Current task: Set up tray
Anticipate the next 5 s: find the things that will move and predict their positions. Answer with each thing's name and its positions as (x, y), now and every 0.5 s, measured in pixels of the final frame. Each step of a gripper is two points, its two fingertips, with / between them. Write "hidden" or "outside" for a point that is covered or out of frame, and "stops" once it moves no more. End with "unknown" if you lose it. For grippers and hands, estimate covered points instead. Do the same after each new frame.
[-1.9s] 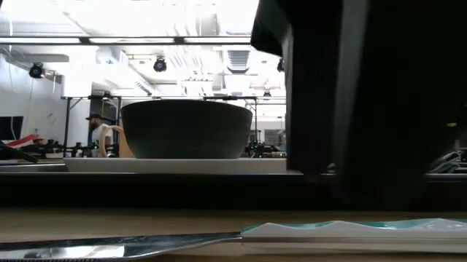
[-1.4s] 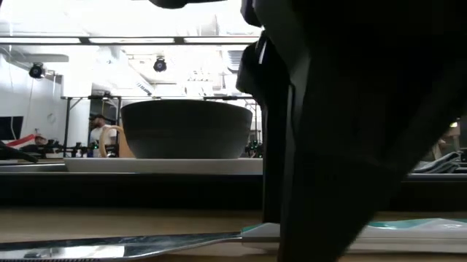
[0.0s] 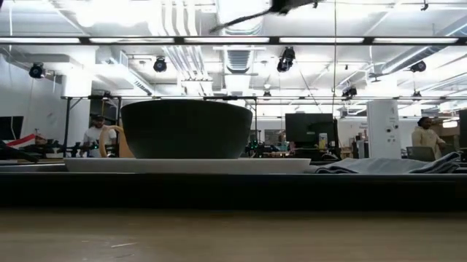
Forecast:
knife with teal and white handle: (269, 12) (308, 81) (305, 122) (318, 141) (332, 159) (337, 168) stops
robot's right gripper: (282, 12)/(282, 12) (289, 88)/(289, 88) (293, 126)/(294, 126) (318, 151)/(319, 151) (329, 164)/(329, 164) (330, 174)/(332, 175) (324, 163)/(339, 164) (317, 79)/(325, 81) (369, 72)/(377, 72) (370, 72)/(374, 72) (373, 72)/(372, 71)

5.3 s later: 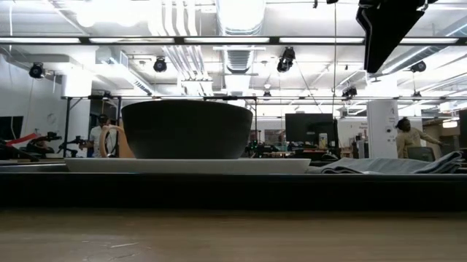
robot's right gripper: (372, 72)/(369, 71) (376, 69)/(373, 68) (378, 69)/(374, 68) (384, 80)/(380, 77) (378, 82)/(373, 77) (381, 83)/(376, 79) (386, 82)/(384, 81) (380, 71)/(378, 75) (389, 71)/(386, 75) (386, 60)/(383, 66) outside

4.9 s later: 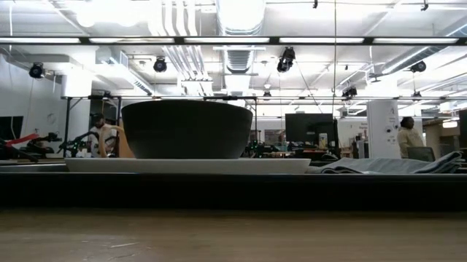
spoon with teal handle: hidden hidden hidden hidden hidden hidden (225, 14) (237, 15) (251, 18) (276, 28) (300, 39)
robot's right gripper: outside outside outside outside outside/(237, 1) outside/(235, 14) outside/(234, 14) (224, 1)/(232, 16) (227, 9)/(228, 12) (241, 15)/(243, 18) (262, 34)/(263, 36)

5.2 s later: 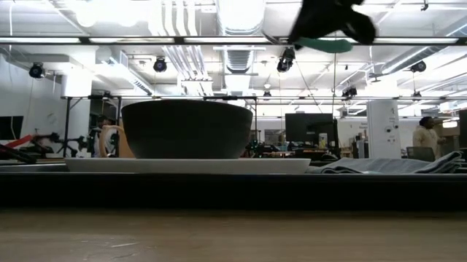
spoon with teal handle: (309, 43) (337, 100) (358, 148) (368, 169) (374, 168) stops
gray cloth napkin: (388, 165) (388, 165) (390, 165) (395, 163) (400, 159) stops
robot's left gripper: outside outside (108, 7)/(108, 7) (107, 10)/(105, 11) (106, 10)/(104, 11) outside outside outside (102, 12)/(87, 0) (82, 12)/outside (83, 20)/(63, 7)
robot's right gripper: (289, 45)/(291, 47) (335, 113)/(338, 115) (346, 158)/(350, 159) (354, 175)/(368, 177) (323, 116)/(346, 120) outside/(371, 6) outside/(387, 11) outside outside outside outside

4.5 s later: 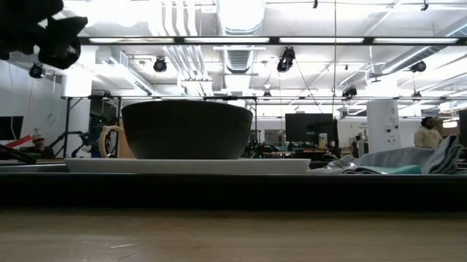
robot's left gripper: (82, 12)/outside (83, 20)/(63, 7) (84, 22)/(64, 8) (83, 24)/(64, 8) stops

